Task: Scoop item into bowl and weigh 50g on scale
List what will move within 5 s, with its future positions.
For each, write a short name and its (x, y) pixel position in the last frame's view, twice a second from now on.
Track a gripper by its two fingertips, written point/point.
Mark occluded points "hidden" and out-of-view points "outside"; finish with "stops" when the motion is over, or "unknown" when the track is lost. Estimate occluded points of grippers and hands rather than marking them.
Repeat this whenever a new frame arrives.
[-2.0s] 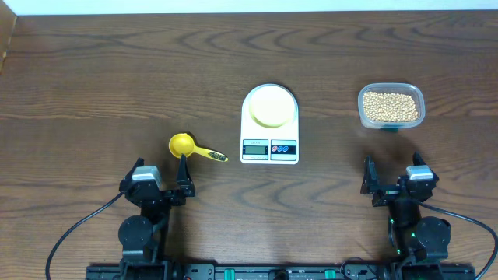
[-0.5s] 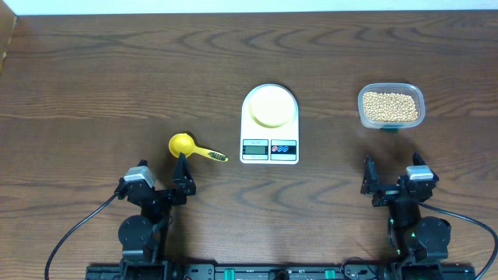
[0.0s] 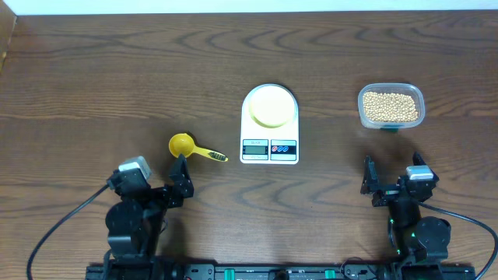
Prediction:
yellow measuring scoop: (194, 149) (194, 149) (194, 149) (194, 149) (194, 149) (194, 149) (192, 148) (181, 145) (170, 145) (178, 154) (180, 154)
robot's left gripper: (145, 164)/(181, 156) (147, 159)/(184, 150) (138, 151)/(178, 138) (144, 150)/(180, 131) (151, 160)/(172, 139) (166, 157)/(179, 143) (175, 150)/(176, 149) (152, 146)/(153, 145) (143, 157)/(144, 156) (153, 162)/(154, 160) (155, 163)/(156, 162)
robot's right gripper: (368, 157)/(412, 154) (368, 157)/(412, 154) (369, 157)/(412, 154) (369, 157)/(412, 154) (369, 157)/(412, 154) (369, 157)/(412, 154) (369, 157)/(412, 154) (369, 157)/(412, 154) (369, 157)/(412, 154) (366, 157)/(409, 154) (343, 170)/(348, 172)

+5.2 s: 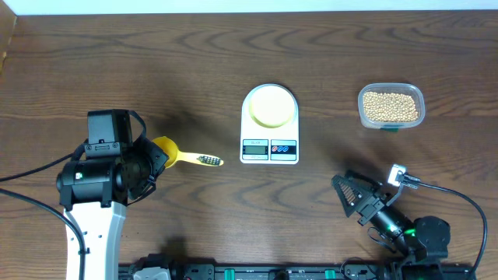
yellow measuring scoop: (180, 154) (181, 157) (184, 160) (205, 164) (227, 168) (237, 170) (237, 172) (237, 172) (241, 170) (243, 172) (244, 173)
robot's left gripper: (156, 163)/(156, 162) (157, 164)/(158, 163) (158, 170)/(159, 169) (173, 176)/(174, 175) (204, 173)/(205, 173) (214, 174)/(215, 173) (213, 176)/(214, 175) (213, 176)/(214, 175) (219, 172)/(220, 171) stops
robot's right gripper: (335, 177)/(346, 173) (328, 165)/(342, 172) (282, 183)/(294, 177) (253, 181)/(266, 174) (241, 180)/(250, 177) (243, 178)/(248, 178) (244, 178)/(248, 178) (246, 175)/(249, 176) stops

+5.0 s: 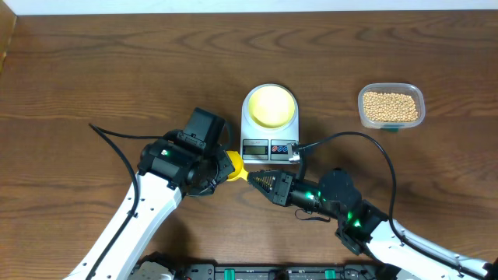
yellow measuring scoop: (244, 173) (244, 173) (244, 173) (244, 176) (255, 177) (284, 182) (312, 178) (332, 162) (349, 152) (356, 153) (357, 155)
robot's left gripper: (220, 173)/(221, 172) (220, 173)/(221, 172) (220, 173)/(221, 172) (216, 176)/(224, 171) (205, 183)/(232, 165) (202, 182)/(230, 164) (188, 168)/(222, 161) (170, 166)/(214, 180) (201, 152)/(233, 179) (187, 158)/(214, 187) (180, 155)/(210, 186)
robot's right gripper: (248, 176)/(249, 176) (248, 176)/(249, 176) (248, 177)/(248, 177) (248, 178)/(248, 178) (257, 182)/(257, 182) (289, 185)/(289, 185) (312, 190)/(312, 190) (328, 168)/(328, 168) (359, 162)/(359, 162) (365, 162)/(365, 162) (364, 165)/(364, 165)

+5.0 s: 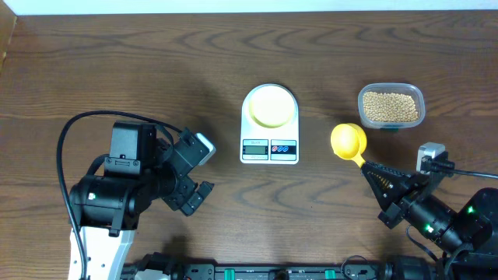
yellow measuring scoop: (357, 156) (356, 159) (356, 160) (352, 163) (353, 165) (359, 166) (368, 170) (375, 162) (383, 155) (394, 151) (402, 148)
robot's left gripper: (181, 155)/(210, 186) (188, 156)/(215, 186) (188, 152)/(215, 183) (188, 152)/(215, 183) (188, 152)/(215, 183) (188, 152)/(215, 183) (194, 149)/(220, 180) (235, 148)/(251, 184) (261, 152)/(262, 153) (278, 140)/(279, 140) (273, 141)/(275, 141)
robot's right gripper: (364, 166)/(364, 166) (363, 169)/(363, 169) (363, 169)/(363, 169) (363, 169)/(363, 169) (350, 183)/(350, 183) (365, 176)/(365, 176) (371, 179)/(371, 179) (376, 172)/(376, 172) (386, 162)/(386, 162) (394, 160)/(394, 160) (403, 158)/(403, 158)

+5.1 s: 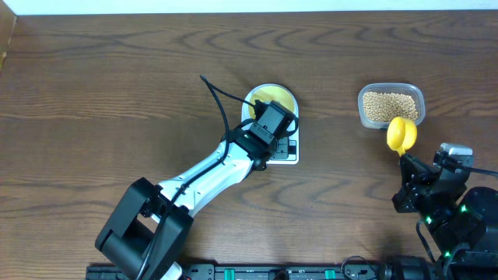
yellow measuring scoop: (404, 148) (404, 148) (404, 148) (404, 148) (404, 148) (404, 148) (403, 149) (400, 151) (397, 153) stops
robot's left gripper: (274, 140)/(275, 140) (277, 143)/(278, 143) (272, 146)/(273, 146) (276, 146)/(277, 146) (275, 147)/(276, 147) (275, 146)/(276, 146) (259, 155)/(263, 156) (191, 158)/(231, 179) (196, 160)/(227, 190) (188, 157)/(220, 187) (188, 157)/(220, 187)

